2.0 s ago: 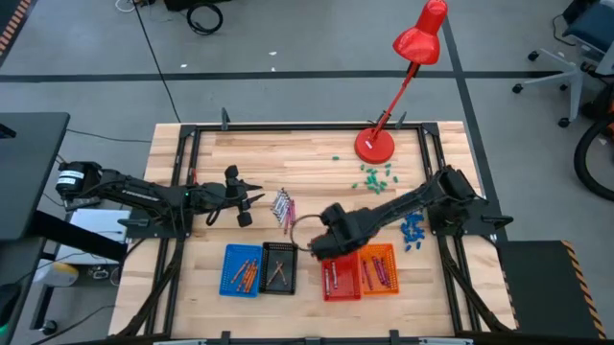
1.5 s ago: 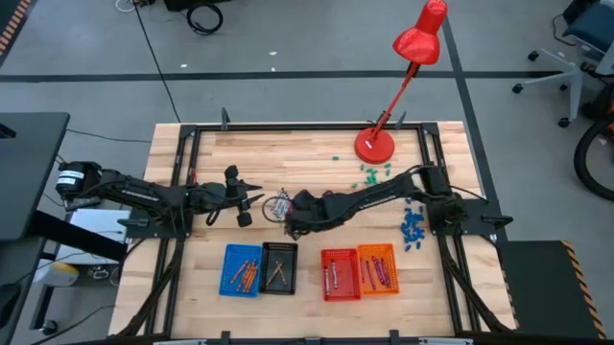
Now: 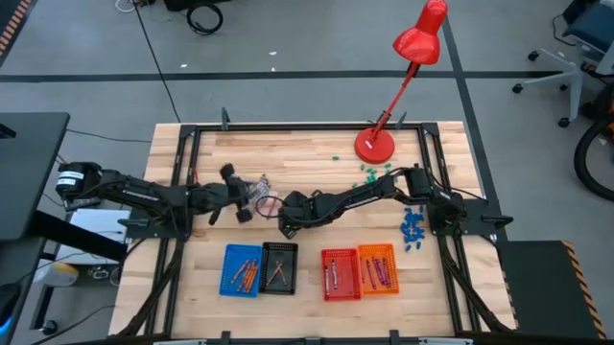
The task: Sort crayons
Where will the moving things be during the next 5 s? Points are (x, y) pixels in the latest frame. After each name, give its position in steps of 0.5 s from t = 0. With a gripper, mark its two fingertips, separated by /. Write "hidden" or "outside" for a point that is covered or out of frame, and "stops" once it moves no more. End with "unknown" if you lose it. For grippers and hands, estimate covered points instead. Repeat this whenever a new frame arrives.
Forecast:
pink crayon: (263, 203) (249, 198) (245, 196) (242, 194) (243, 195) (245, 196) (247, 197) (250, 199) stops
gray crayon: (258, 186) (248, 177) (245, 175) (244, 174) (245, 174) (246, 174) (247, 174) (248, 175) hidden hidden hidden
gray crayon: (259, 191) (249, 181) (246, 179) (244, 178) (244, 178) (245, 178) (246, 178) (246, 178) (246, 178) hidden hidden
gray crayon: (260, 196) (251, 187) (247, 184) (245, 183) (245, 183) (246, 183) (248, 183) (248, 183) (248, 183) hidden hidden
robot's left gripper: (258, 184)/(261, 190) (241, 162)/(246, 166) (236, 165)/(241, 168) (237, 166)/(241, 170) (237, 166)/(241, 170) (239, 166)/(244, 170) (241, 164)/(246, 168) (243, 166)/(248, 170) (250, 169)/(254, 174) (261, 178)/(264, 184) (250, 183)/(253, 189)
robot's right gripper: (297, 217)/(300, 214) (298, 219)/(299, 218) (296, 218)/(297, 217) (301, 217)/(302, 216) (319, 222)/(320, 221) (350, 250)/(351, 249) (373, 266)/(375, 266) (376, 267)/(381, 265) (359, 239)/(365, 236) (355, 220)/(360, 216) (343, 206)/(346, 202)

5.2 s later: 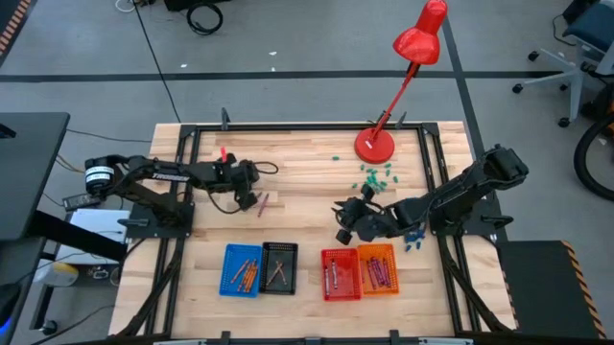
gray crayon: hidden (248, 175) (248, 175) (248, 175) (246, 174) (261, 172) (277, 169) (291, 168) (300, 174) (306, 179) (309, 181)
robot's left gripper: (245, 178)/(248, 184) (242, 168)/(246, 173) (243, 166)/(246, 171) (242, 171)/(245, 177) (242, 173)/(242, 174) (243, 170)/(244, 171) (261, 164)/(262, 165) (294, 167)/(294, 169) (304, 175)/(304, 176) (310, 178)/(310, 180) (311, 179)/(311, 181)
robot's right gripper: (332, 208)/(335, 204) (317, 218)/(318, 213) (318, 221)/(319, 216) (320, 225)/(321, 220) (322, 226)/(322, 221) (325, 212)/(325, 207) (316, 207)/(317, 202) (310, 188)/(312, 182) (307, 189)/(309, 181) stops

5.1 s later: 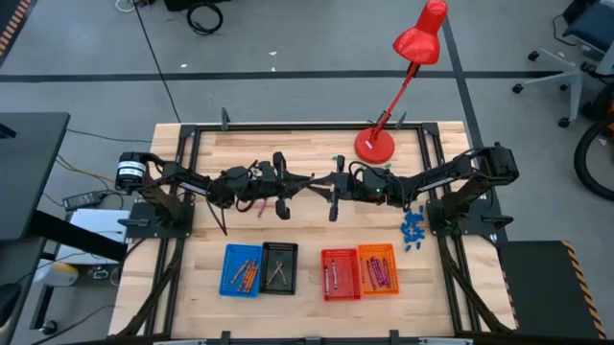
gray crayon: (310, 181) (310, 183) (318, 190) (324, 218) (330, 249) hidden hidden hidden (330, 279) stops
robot's left gripper: (311, 179)/(311, 181) (311, 178)/(312, 184) (312, 189)/(313, 201) (305, 213)/(304, 226) (288, 219)/(286, 232) (286, 216)/(284, 229) (286, 215)/(285, 228) (286, 215)/(284, 228) (284, 203)/(285, 216) (274, 188)/(277, 198) (264, 190)/(268, 199)
robot's right gripper: (306, 186)/(307, 183) (308, 181)/(308, 179) (315, 193)/(315, 191) (319, 220)/(319, 218) (331, 257)/(332, 257) (338, 270)/(339, 270) (336, 287)/(338, 287) (336, 288)/(340, 287) (338, 252)/(342, 250) (323, 201)/(326, 198) (320, 194)/(322, 191)

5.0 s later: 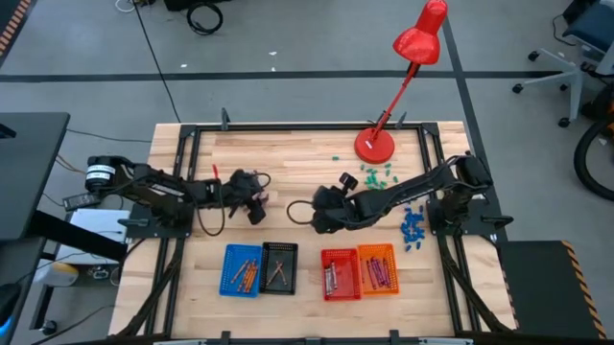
pink crayon: (263, 205) (262, 205) (262, 204) (261, 203) (267, 199) (283, 189) (285, 192) (284, 191) (286, 191) (291, 192) (295, 189)
robot's left gripper: (264, 190)/(268, 199) (261, 197)/(266, 205) (257, 200)/(261, 206) (258, 203)/(258, 204) (265, 200)/(265, 201) (285, 187)/(286, 188) (288, 192)/(288, 193) (286, 187)/(286, 189) (293, 188)/(293, 190) (295, 190)/(295, 191) (294, 187)/(296, 197)
robot's right gripper: (320, 194)/(322, 191) (321, 200)/(323, 197) (319, 201)/(320, 198) (319, 203)/(320, 200) (316, 203)/(317, 200) (298, 204)/(300, 200) (285, 204)/(287, 196) (281, 201)/(282, 193) (280, 195)/(280, 187) (281, 191)/(281, 189) (293, 189)/(293, 187)

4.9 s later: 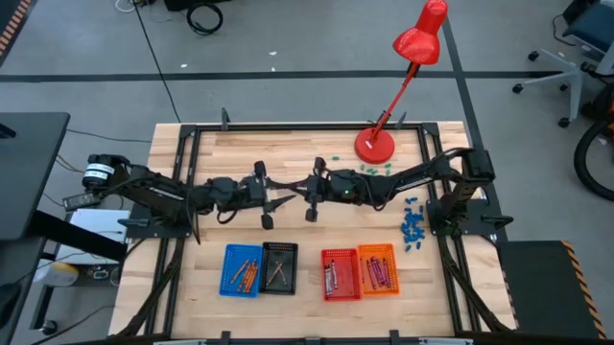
pink crayon: (295, 189) hidden hidden hidden hidden hidden (376, 274) stops
robot's left gripper: (294, 187)/(296, 195) (290, 192)/(291, 201) (287, 196)/(288, 205) (287, 196)/(288, 205) (287, 196)/(288, 205) (288, 195)/(289, 205) (286, 193)/(287, 202) (262, 188)/(265, 195) (246, 189)/(251, 195) (239, 194)/(244, 199) (237, 199)/(242, 204)
robot's right gripper: (287, 188)/(288, 186) (315, 210)/(315, 208) (344, 253)/(345, 252) (366, 277)/(368, 276) (379, 283)/(380, 282) (374, 290)/(378, 288) (362, 263)/(366, 261) (330, 208)/(333, 204) (320, 201)/(322, 197) (317, 204)/(319, 200) (315, 204)/(317, 200)

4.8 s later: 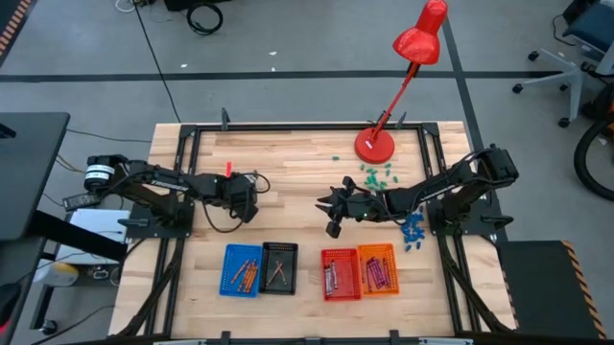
pink crayon: hidden hidden hidden hidden hidden (281, 192) (293, 194) (296, 194) (301, 197) (305, 196) (308, 195)
robot's left gripper: (237, 196)/(243, 201) (236, 201)/(241, 206) (237, 202)/(241, 206) (242, 204)/(243, 206) (250, 201)/(251, 203) (279, 192)/(280, 194) (294, 193)/(294, 195) (298, 193)/(298, 196) (305, 195)/(305, 198) stops
robot's right gripper: (316, 204)/(317, 200) (315, 204)/(317, 200) (315, 205)/(317, 201) (315, 205)/(317, 201) (313, 205)/(315, 200) (310, 198)/(312, 194) (306, 191)/(310, 181) (303, 196)/(306, 184) (303, 201)/(304, 190) (304, 193)/(305, 190) (304, 189)/(305, 187)

